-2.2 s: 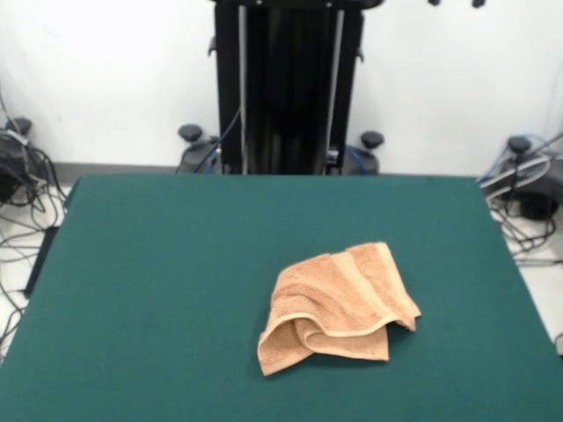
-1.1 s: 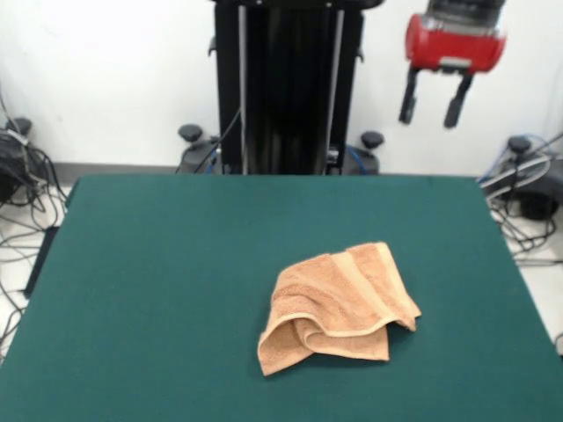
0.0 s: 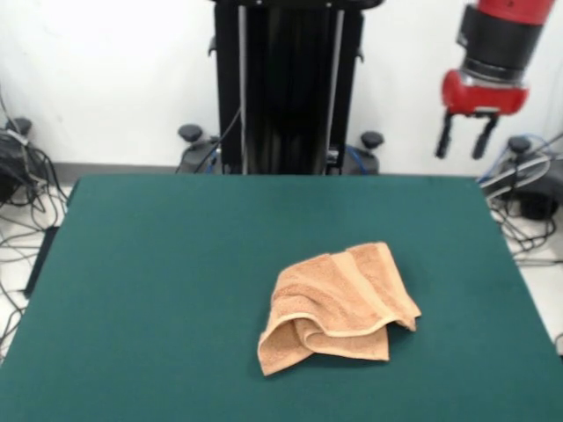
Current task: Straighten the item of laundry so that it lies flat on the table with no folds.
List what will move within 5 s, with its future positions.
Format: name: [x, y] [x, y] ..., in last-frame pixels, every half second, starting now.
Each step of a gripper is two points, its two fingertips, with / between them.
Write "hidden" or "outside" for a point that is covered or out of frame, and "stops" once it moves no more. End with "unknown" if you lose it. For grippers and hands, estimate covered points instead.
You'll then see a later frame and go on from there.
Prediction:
gripper: [475, 157]/[449, 157] [507, 162]/[485, 164] [487, 177]/[465, 178] [480, 172]/[455, 170] [471, 173]/[445, 171] [437, 194]/[411, 191] [342, 248]/[314, 242] [314, 279]/[284, 271] [315, 301]/[284, 292] [291, 285]/[260, 274] [294, 263]/[263, 251]

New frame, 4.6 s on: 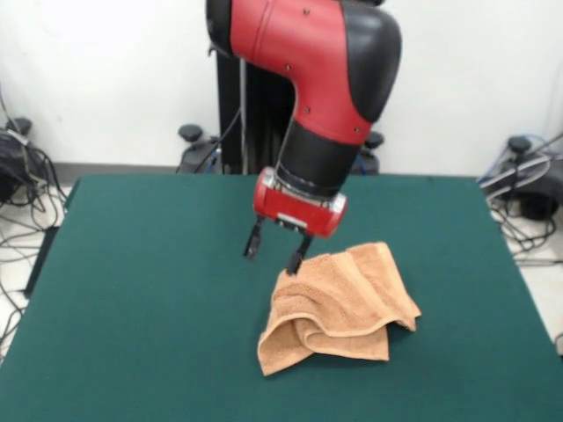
gripper: [289, 279]/[258, 268] [297, 266]/[265, 254] [283, 286]/[252, 275] [282, 310]/[251, 299] [318, 350]/[287, 343] [348, 360]/[315, 356] [377, 336]/[343, 334] [362, 276]/[335, 270] [329, 268]/[303, 257] [284, 285]/[260, 267] [303, 309]/[276, 290]

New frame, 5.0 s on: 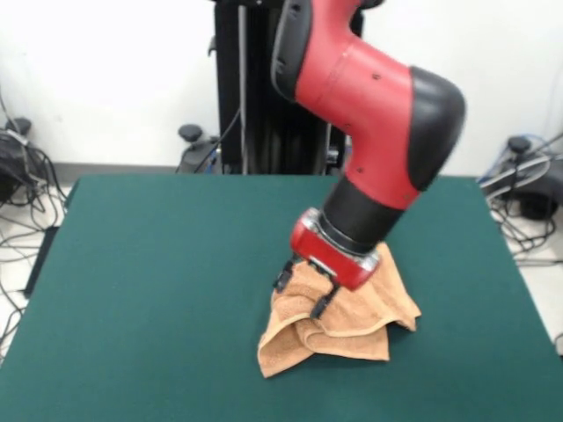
gripper: [303, 309]/[276, 290] [337, 334]/[309, 314] [280, 329]/[258, 304] [141, 310]/[135, 282] [105, 288]/[107, 260] [115, 298]/[115, 269] [142, 316]/[142, 286] [159, 322]/[158, 292] [213, 293]/[204, 262] [199, 273]/[187, 243] [163, 316]/[150, 284]

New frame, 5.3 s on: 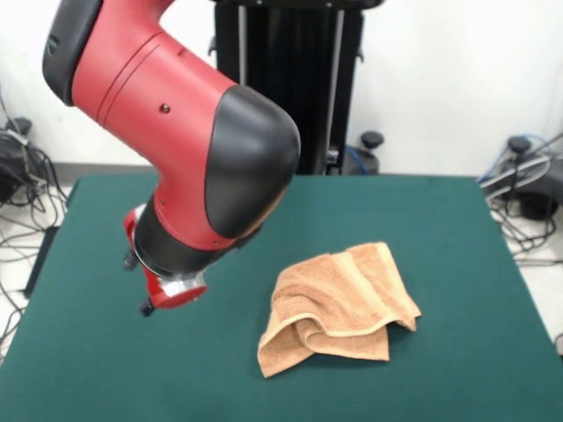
gripper: [143, 313]/[130, 281] [93, 305]/[76, 270] [106, 338]/[87, 300] [156, 378]/[146, 337] [233, 412]/[221, 371] [306, 380]/[283, 343] [274, 374]/[239, 343] [199, 362]/[166, 330] [225, 371]/[198, 340] [263, 364]/[234, 335] [278, 333]/[253, 305]

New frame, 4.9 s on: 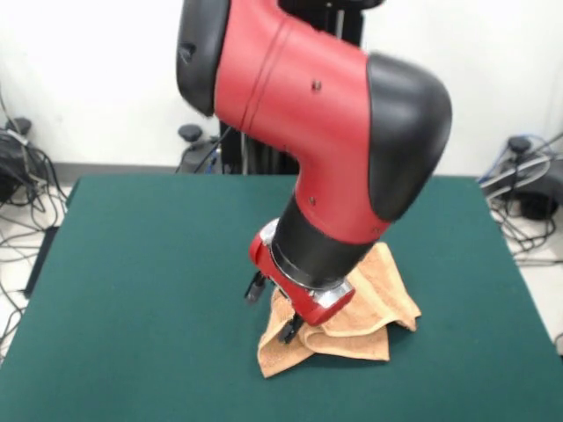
gripper: [279, 341]/[253, 313] [255, 283]/[238, 255] [229, 342]/[218, 313] [247, 378]/[238, 345] [264, 391]/[253, 354] [276, 397]/[264, 363] [280, 395]/[268, 364] [289, 375]/[279, 343] [229, 354]/[223, 320] [207, 345]/[201, 312] [236, 357]/[229, 324]

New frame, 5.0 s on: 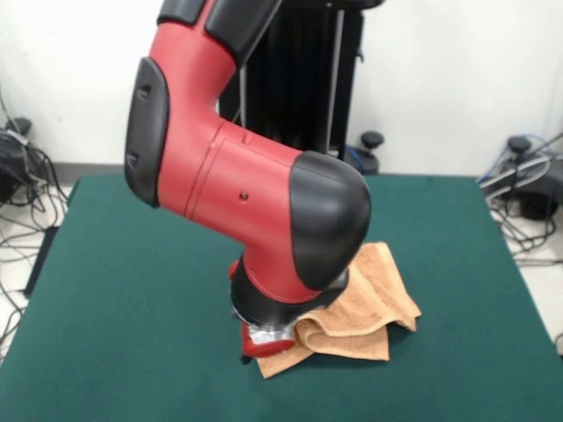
orange towel: [336, 309] [336, 309] [336, 309] [335, 304] [334, 296] [332, 294] [332, 294] [331, 286] [331, 280] [340, 253] [330, 217]
gripper: [238, 357]/[230, 324] [281, 365]/[272, 333] [293, 354]/[283, 325] [290, 322]/[280, 295] [283, 306]/[274, 280] [275, 303]/[266, 277] [275, 302]/[266, 276] [275, 276]/[274, 274] [276, 263]/[276, 263] [293, 217]/[293, 217] [304, 170]/[304, 170]

